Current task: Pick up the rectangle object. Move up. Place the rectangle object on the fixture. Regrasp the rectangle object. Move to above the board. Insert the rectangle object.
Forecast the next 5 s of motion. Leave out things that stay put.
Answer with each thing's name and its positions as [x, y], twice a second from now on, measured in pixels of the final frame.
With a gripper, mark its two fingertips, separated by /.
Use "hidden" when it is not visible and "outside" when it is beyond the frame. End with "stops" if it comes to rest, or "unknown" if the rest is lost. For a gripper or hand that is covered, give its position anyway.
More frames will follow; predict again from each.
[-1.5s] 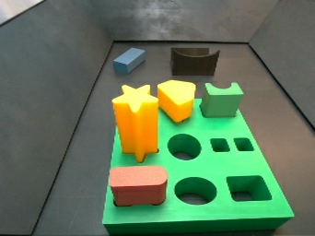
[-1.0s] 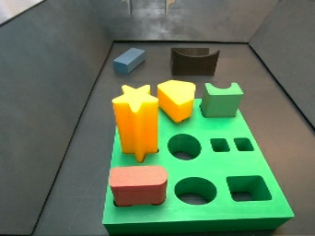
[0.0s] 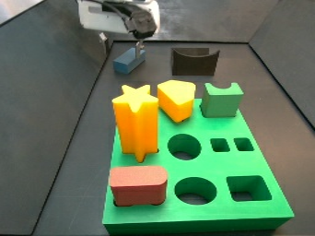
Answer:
blue rectangular block: [129, 61] [128, 60] [127, 59] [128, 60] [128, 59] [127, 48] [126, 34] [124, 16] [124, 5] [127, 0] hidden
gripper: [137, 57]/[110, 54] [135, 69]/[109, 65] [127, 71]/[116, 69] [127, 72]/[116, 70] [129, 72]/[117, 70] [128, 60]/[116, 58] [127, 46]/[115, 45] [125, 27]/[112, 26] [124, 6]/[109, 6] [138, 0]/[123, 1] outside

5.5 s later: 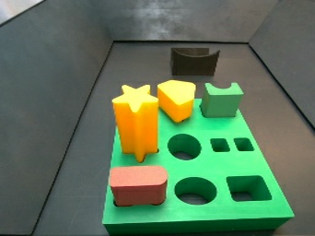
blue rectangular block: hidden [170, 2] [181, 5] [192, 7] [196, 22] [194, 42] [195, 49] [195, 52] stops
gripper: outside [180, 4]/[165, 5] [192, 6]/[176, 7] [203, 6]/[187, 6] [206, 20]/[191, 20] [204, 46]/[191, 45] [205, 49]/[191, 48] [215, 47]/[184, 46] [220, 24]/[187, 23] [226, 3]/[190, 1] [226, 2]/outside

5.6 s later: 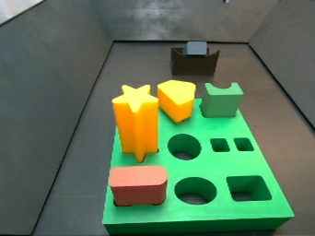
blue rectangular block: [195, 53] [195, 53] [195, 53] [195, 53] [195, 53] [195, 53] [195, 53] [195, 53] [198, 43] [208, 20] [213, 1]
gripper: [224, 3]/outside [222, 0]/outside outside outside [215, 9]/[182, 7] [210, 32]/[180, 32] [207, 51]/[179, 52] [208, 52]/[180, 53] [205, 45]/[192, 46] [216, 20]/[201, 21] outside

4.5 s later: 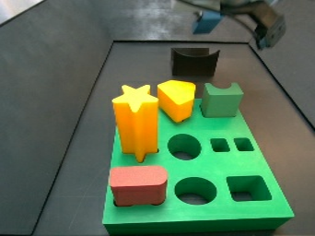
blue rectangular block: [208, 20] [213, 1] hidden hidden hidden hidden hidden hidden hidden [195, 29] [219, 58]
gripper: [216, 20]/[201, 21] outside outside outside outside outside outside outside outside outside [237, 44]/[197, 49]

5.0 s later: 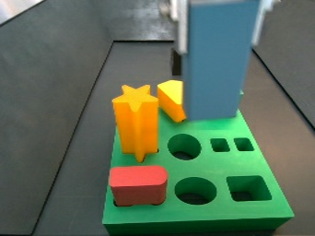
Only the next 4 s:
blue rectangular block: [219, 58] [233, 67] [257, 86] [260, 117] [270, 145] [272, 158] [270, 159] [265, 164] [259, 172]
gripper: [237, 44]/[197, 49] [250, 52]/[209, 58] [271, 70]/[230, 80] [273, 107]/[238, 117] [283, 135]/[251, 145] [288, 151]/[257, 159] [284, 152]/[252, 159] [279, 158]/[246, 163] [269, 169]/[238, 173]

